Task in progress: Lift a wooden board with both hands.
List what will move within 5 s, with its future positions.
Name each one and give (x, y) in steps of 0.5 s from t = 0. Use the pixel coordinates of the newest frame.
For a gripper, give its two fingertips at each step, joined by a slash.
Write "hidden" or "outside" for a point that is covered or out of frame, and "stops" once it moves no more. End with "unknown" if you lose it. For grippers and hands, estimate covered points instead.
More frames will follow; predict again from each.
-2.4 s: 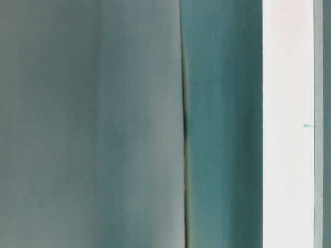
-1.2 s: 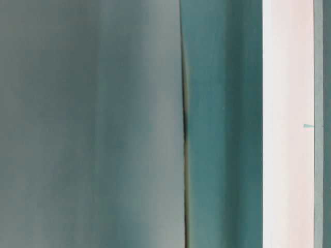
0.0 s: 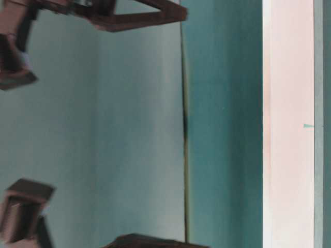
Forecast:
white wooden board: (289, 126) (289, 126) (289, 126) (289, 126) (289, 126) (277, 128) (230, 131) (178, 127) (126, 123) (71, 124) (13, 129)
right gripper: (187, 14)/(213, 0) (232, 13)/(261, 0) (268, 5)/(292, 0) (283, 2)/(300, 0) (286, 1)/(299, 0) (279, 1)/(289, 0) (235, 2)/(245, 0) (180, 1)/(189, 0) (127, 0)/(134, 0) (72, 0)/(80, 0) outside
left gripper: (210, 247)/(233, 247) (246, 244)/(268, 247) (274, 247)/(293, 247) (286, 247)/(301, 247) (289, 247)/(300, 247) (291, 247)/(300, 247) outside outside (147, 247)/(155, 247) outside outside

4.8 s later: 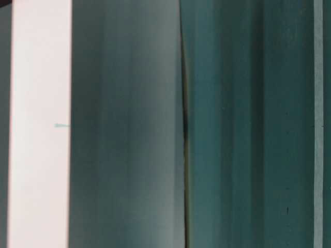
white wooden board: (40, 125) (4, 131) hidden hidden hidden hidden hidden (140, 125) (202, 126) (243, 129) (271, 129)
right gripper: (41, 0)/(49, 0) outside outside outside outside outside outside (144, 1)/(152, 0) (203, 7)/(211, 2) (248, 11)/(256, 4) (273, 10)/(282, 3)
left gripper: outside outside outside outside outside outside outside (146, 247)/(153, 247) (208, 247)/(216, 247) (246, 247)/(254, 247) (276, 247)/(285, 247)

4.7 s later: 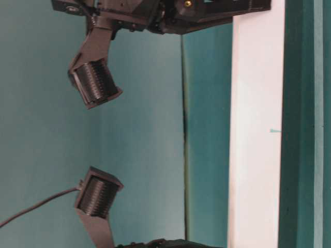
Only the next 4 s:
white wooden board: (255, 130) (277, 128) (283, 126) (285, 125) (287, 123) stops
right gripper: (262, 12)/(270, 5) (278, 10)/(287, 2) (285, 8)/(294, 1) (288, 7)/(297, 1) (290, 7)/(300, 0) (260, 8)/(271, 0) (176, 14)/(190, 0) (92, 20)/(108, 0) outside
left gripper: (256, 247)/(265, 247) (283, 247)/(292, 247) (288, 247)/(297, 247) (290, 247)/(299, 247) (293, 247)/(301, 247) (294, 247)/(303, 247) outside outside outside

